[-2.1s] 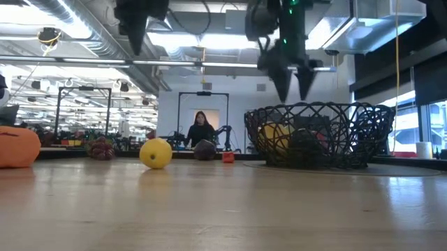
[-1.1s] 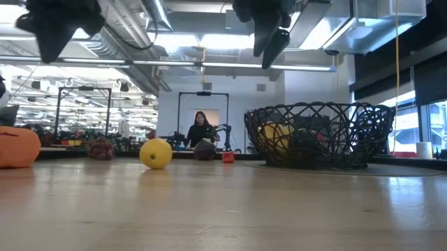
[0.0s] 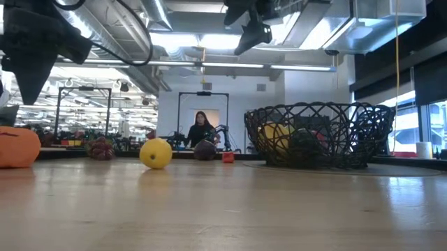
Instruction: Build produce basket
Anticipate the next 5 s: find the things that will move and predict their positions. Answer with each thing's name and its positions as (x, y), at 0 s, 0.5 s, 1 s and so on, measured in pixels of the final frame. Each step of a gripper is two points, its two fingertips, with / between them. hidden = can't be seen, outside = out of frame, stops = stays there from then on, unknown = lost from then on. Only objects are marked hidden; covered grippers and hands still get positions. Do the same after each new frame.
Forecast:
orange plush fruit: (10, 147) (10, 147) (10, 147) (10, 147) (10, 147) (10, 147) (10, 147) (9, 147) (8, 147) (7, 147) (31, 128)
robot's left gripper: (31, 104)/(31, 101) (30, 104)/(31, 101) (29, 103)/(30, 101) (30, 104)/(33, 101) (27, 105)/(44, 98) (17, 120)/(34, 117) (9, 135)/(22, 143) (10, 148)/(17, 164) (10, 148)/(17, 164) (11, 149)/(17, 162) (44, 137)/(42, 143)
robot's right gripper: (227, 23)/(236, 52) (224, 10)/(226, 41) stops

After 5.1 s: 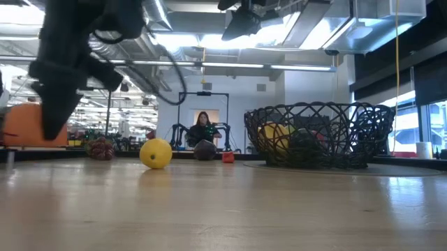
orange plush fruit: (35, 125) (96, 91) (122, 63) (135, 51) (128, 57) (109, 53) (108, 50) (125, 40) (132, 26) (134, 17) (134, 13)
robot's left gripper: (54, 133)/(52, 138) (111, 102)/(108, 98) (142, 74)/(136, 60) (147, 62)/(142, 46) (144, 69)/(138, 52) (119, 69)/(111, 59) (119, 62)/(116, 54) (140, 51)/(134, 32) (147, 35)/(140, 8) (150, 25)/outside (150, 20)/outside
robot's right gripper: (221, 8)/(224, 39) (216, 5)/(216, 34) outside/(207, 27) outside/(204, 23) (202, 14)/(205, 27) (206, 25)/(211, 32) (205, 25)/(213, 32) outside/(180, 14) outside/(165, 8) outside/(148, 3) outside/(134, 6)

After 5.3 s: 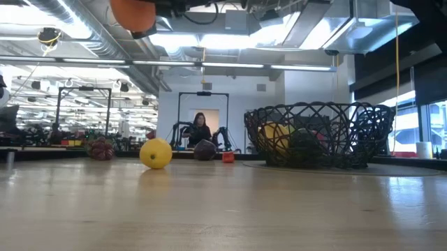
orange plush fruit: (133, 10) (135, 14) (136, 15) (136, 15) (136, 14) (135, 9) (136, 17) (154, 29) (204, 34) (262, 38) (316, 84)
robot's left gripper: (151, 21)/outside (153, 24)/outside (153, 24)/outside (154, 29)/outside (154, 25)/outside (153, 9)/outside (154, 16)/outside (151, 31)/(149, 15) (141, 19)/(138, 3) (147, 10)/outside (153, 10)/outside
robot's right gripper: outside/(132, 6) outside/(136, 13) outside/(136, 15) (125, 2)/(135, 15) (126, 4)/(137, 16) outside/(134, 8) (123, 3)/(134, 15) (138, 19)/(152, 29) (197, 20)/(213, 25) (249, 44)/(267, 45) (304, 94)/(318, 88)

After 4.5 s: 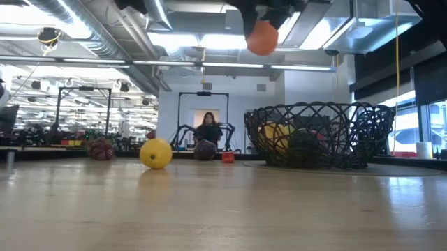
orange plush fruit: (262, 38) (316, 84) (345, 123) (342, 129) (339, 134) (331, 129) (320, 124) (317, 122) (317, 121) (315, 121) (312, 121)
black wire basket: (318, 135) (318, 135) (319, 135) (319, 135) (318, 135) (317, 135) (314, 135) (311, 134) stops
yellow fruit: (277, 138) (277, 138) (277, 138) (273, 138) (270, 138) (267, 138) (263, 138) (261, 138) stops
dark avocado: (305, 147) (305, 147) (305, 147) (301, 147) (298, 147) (291, 145) (285, 145) (283, 146) (282, 147) (281, 147) (278, 146)
round brown mat: (345, 168) (345, 168) (345, 168) (344, 168) (344, 169) (342, 169) (340, 169) (338, 169) stops
robot's left gripper: (147, 10)/outside (153, 10)/outside (168, 23)/(163, 7) (172, 20)/(167, 4) (172, 20)/(167, 4) (171, 20)/(167, 4) (171, 20)/(167, 4) (171, 20)/(167, 4) (171, 19)/(166, 3) (170, 18)/(163, 0) (170, 18)/(163, 0)
robot's right gripper: (249, 44)/(267, 45) (304, 94)/(318, 88) (325, 136)/(338, 129) (322, 147)/(335, 140) (318, 147)/(332, 141) (316, 143)/(331, 137) (302, 132)/(316, 131) (294, 130)/(312, 133) (295, 130)/(313, 133) (291, 130)/(308, 133) (290, 130)/(308, 133)

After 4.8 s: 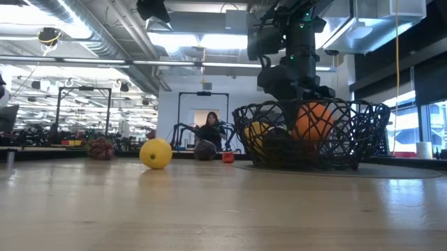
orange plush fruit: (313, 121) (310, 121) (310, 121) (318, 138) stops
robot's left gripper: (170, 18)/(163, 0) (170, 18)/(163, 0) (170, 18)/(163, 0) (170, 18)/(163, 0) (170, 18)/(163, 0) (170, 18)/(163, 0) (168, 19)/(162, 1) (165, 27)/(162, 11) (158, 44)/(163, 39) stops
robot's right gripper: (291, 130)/(308, 133) (288, 130)/(306, 133) (288, 130)/(307, 133) (285, 125)/(308, 130) (260, 71)/(282, 79) (224, 40)/(246, 58) (197, 15)/(220, 41) (198, 44)/(218, 61) (200, 83)/(214, 87) (196, 132)/(207, 127) (200, 137)/(211, 133)

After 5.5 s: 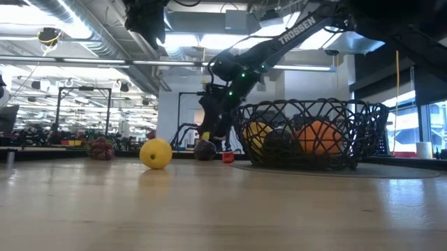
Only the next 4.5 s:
dark purple fruit: (205, 150) (205, 150) (205, 150) (205, 150) (205, 150) (205, 150) (203, 150) (202, 150) (198, 151) (179, 149)
robot's left gripper: (159, 47)/(165, 42) (158, 47)/(165, 42) (160, 52)/(167, 47) (166, 81)/(170, 82) (193, 99)/(189, 96) (201, 122)/(200, 122) (208, 140)/(207, 143) (208, 147)/(206, 150) (195, 154)/(194, 154) (190, 161)/(188, 162)
robot's right gripper: (201, 131)/(214, 133) (200, 116)/(216, 127) (206, 121)/(222, 131) (214, 104)/(225, 114) (236, 86)/(249, 90) (235, 64)/(248, 70) stops

